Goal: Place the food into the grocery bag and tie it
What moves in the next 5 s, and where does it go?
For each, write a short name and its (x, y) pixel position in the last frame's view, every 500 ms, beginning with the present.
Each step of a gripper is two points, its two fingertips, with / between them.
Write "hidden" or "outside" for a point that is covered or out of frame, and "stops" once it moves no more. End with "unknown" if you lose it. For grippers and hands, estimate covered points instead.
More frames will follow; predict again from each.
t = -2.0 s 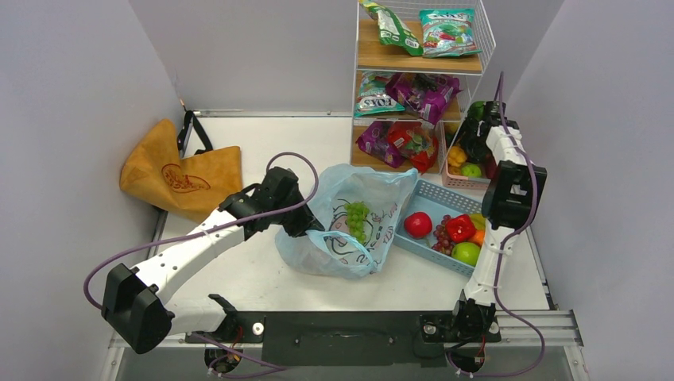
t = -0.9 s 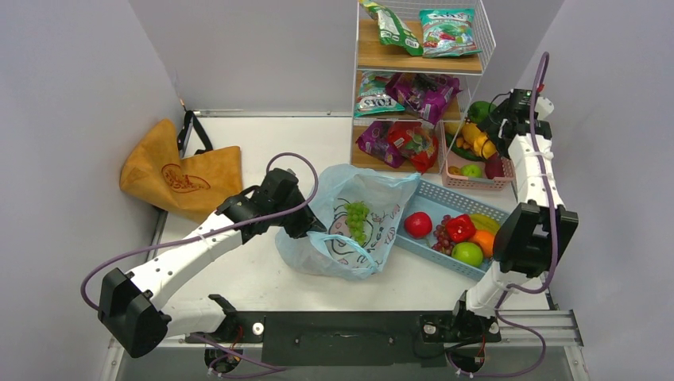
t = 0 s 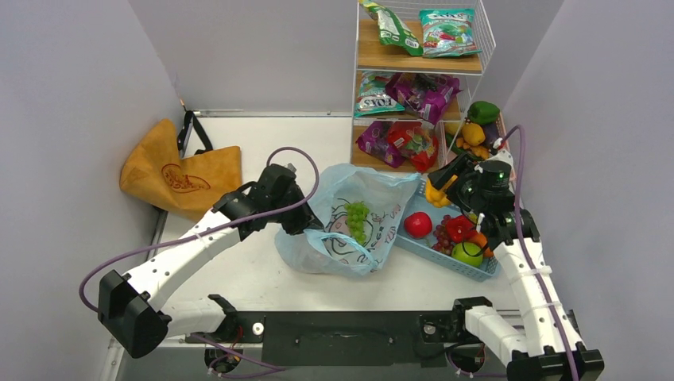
yellow bell pepper: (439, 190) (429, 195) (406, 197) (377, 204) (361, 209) (338, 241) stops
robot's left gripper: (321, 226)/(322, 225) (318, 225)/(319, 224) (316, 224)/(317, 223) (315, 223)/(317, 222) (312, 225)/(314, 224) (311, 226)/(312, 225) (311, 226)/(312, 225) (310, 225)/(311, 224) (309, 224)/(310, 223) (306, 223)/(307, 222) (302, 226)/(304, 225)
robot's right gripper: (432, 176)/(449, 189) (417, 183)/(437, 190) (391, 191)/(409, 185) (355, 205)/(372, 195) (346, 207)/(365, 199) (340, 206)/(366, 194) (342, 187)/(371, 173) (387, 157)/(425, 151) (447, 160)/(485, 171) (465, 142)/(490, 166) (487, 132)/(501, 161)

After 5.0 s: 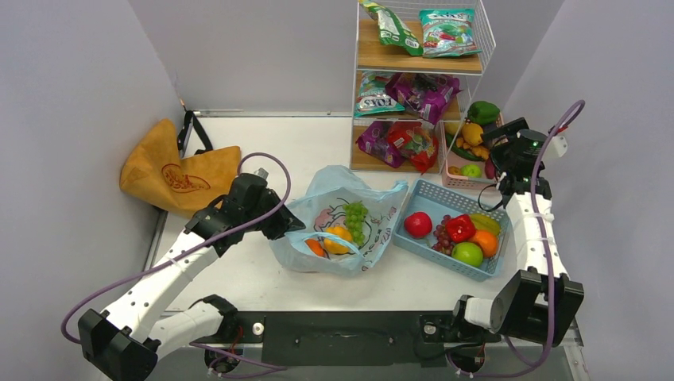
yellow lemon: (473, 134) (473, 134) (473, 134) (473, 134) (472, 134) (470, 137) (469, 140) (473, 138) (462, 153) (450, 168) (437, 178)
robot's right gripper: (486, 133)/(500, 161) (481, 128)/(492, 155) (478, 122)/(489, 148) (475, 122)/(486, 146) (472, 127)/(483, 149) (473, 133)/(479, 145) (468, 137)/(474, 150) (479, 133)/(485, 148) (470, 144)/(479, 159) (451, 166)/(462, 179) (443, 174)/(455, 185)

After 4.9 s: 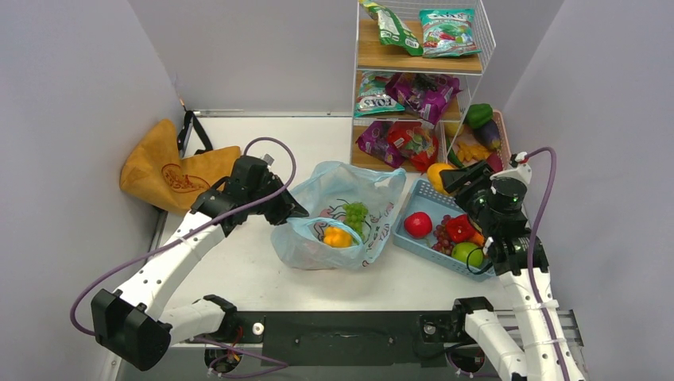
yellow lemon: (442, 178) (412, 181) (382, 183) (357, 185) (353, 193) (350, 210) (353, 226) (362, 242) stops
robot's right gripper: (443, 174)/(455, 185) (420, 174)/(433, 182) (389, 174)/(401, 173) (356, 185)/(370, 179) (353, 190)/(370, 184) (345, 188)/(363, 180) (335, 187)/(368, 172) (382, 183)/(420, 168) (388, 197)/(419, 180) (377, 212)/(403, 191) (372, 202)/(404, 179)

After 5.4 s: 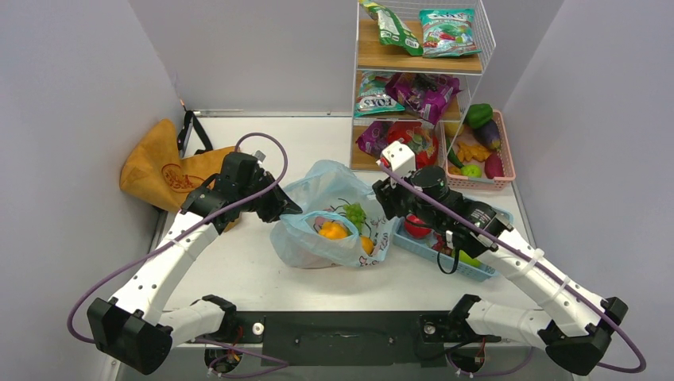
yellow bell pepper: (333, 229) (333, 229) (326, 234) (328, 233) (330, 232) (331, 230) (331, 231) (332, 243) (330, 239) (332, 228) (333, 228)
yellow lemon: (363, 244) (363, 245) (335, 256) hidden hidden hidden hidden hidden (334, 254) stops
green grape bunch: (354, 216) (354, 218) (347, 238) (354, 245) (360, 251) (360, 251) (350, 249) (348, 255) stops
orange fruit: hidden hidden (305, 233) hidden hidden hidden hidden (322, 238) (322, 236) (321, 236) hidden
robot's left gripper: (300, 211)/(301, 209) (298, 210)/(299, 209) (298, 184)/(299, 183) (281, 187)/(301, 177) (274, 197)/(303, 190) (300, 195)/(322, 180) (307, 191)/(328, 174) (320, 170)/(341, 151) (304, 167)/(336, 157) (305, 210)/(337, 212) (320, 246)/(347, 248)
robot's right gripper: (378, 196)/(394, 183) (381, 195)/(384, 193) (365, 201)/(367, 199) (355, 216)/(358, 215) (354, 217)/(356, 216) (354, 216)/(357, 214) (347, 213)/(349, 211) (326, 231)/(329, 229) (339, 221)/(342, 220) (372, 218)/(375, 217) (375, 223)/(377, 221)

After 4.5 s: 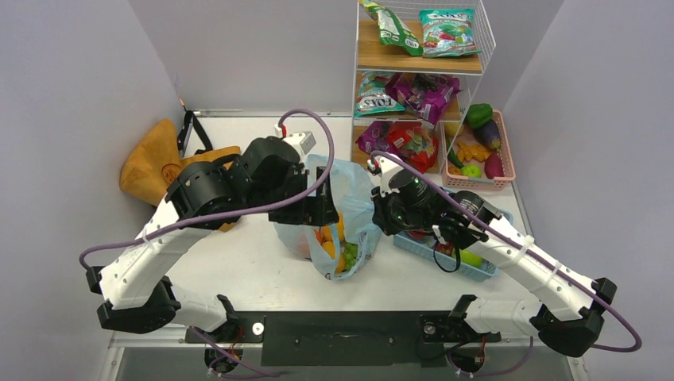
light blue plastic grocery bag: (330, 219) (330, 219) (335, 218) (338, 217) (336, 220) (330, 233) (325, 242) (322, 249) stops
yellow bell pepper: (333, 228) (333, 228) hidden hidden (345, 240) (335, 249) (331, 253) hidden hidden hidden hidden
yellow lemon: (333, 255) (336, 259) hidden hidden hidden hidden (319, 280) (318, 286) stops
green grape bunch: (350, 255) (350, 255) (353, 253) (355, 252) hidden hidden hidden hidden hidden hidden (329, 289)
orange fruit: (321, 236) hidden hidden hidden hidden hidden (306, 258) stops
robot's left gripper: (305, 215)/(337, 217) (321, 248)/(347, 249) (343, 240)/(351, 240) (341, 199)/(343, 199) (318, 171)/(320, 171) (320, 205)/(322, 205) (297, 214)/(313, 215) (254, 215)/(273, 216) (264, 235)/(279, 242) (282, 224)/(291, 233) (291, 219)/(298, 230)
robot's right gripper: (373, 220)/(376, 218) (375, 223)/(377, 221) (375, 223)/(377, 221) (373, 190)/(376, 189) (360, 184)/(363, 182) (345, 207)/(347, 204) (334, 220)/(336, 217) (325, 230)/(326, 228) (320, 236)/(321, 233) (317, 239)/(318, 237) (316, 240)/(317, 238)

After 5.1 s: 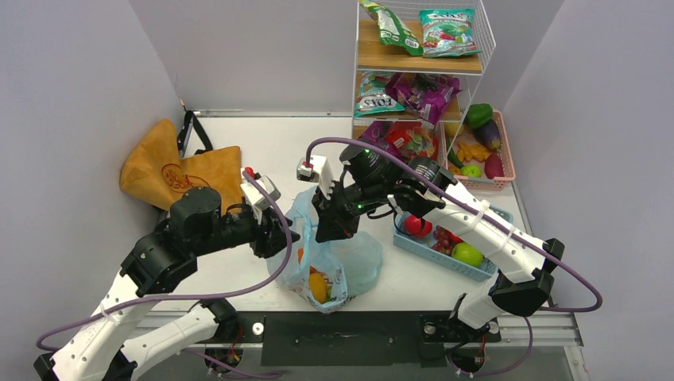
robot's left gripper: (293, 223)/(300, 234) (297, 228)/(304, 243) (304, 230)/(310, 245) (306, 225)/(314, 241) (298, 216)/(311, 237) (305, 222)/(313, 239) (316, 233)/(317, 235) (317, 234)/(317, 236) (315, 236)/(316, 238) stops
robot's right gripper: (316, 241)/(317, 238) (316, 241)/(317, 238) (316, 242)/(316, 240) (314, 246)/(315, 244) (313, 249)/(314, 246) (312, 249)/(313, 247) (312, 250)/(313, 247) (327, 240)/(333, 224) (322, 239)/(324, 234) (310, 247)/(311, 243) (304, 256)/(305, 251)

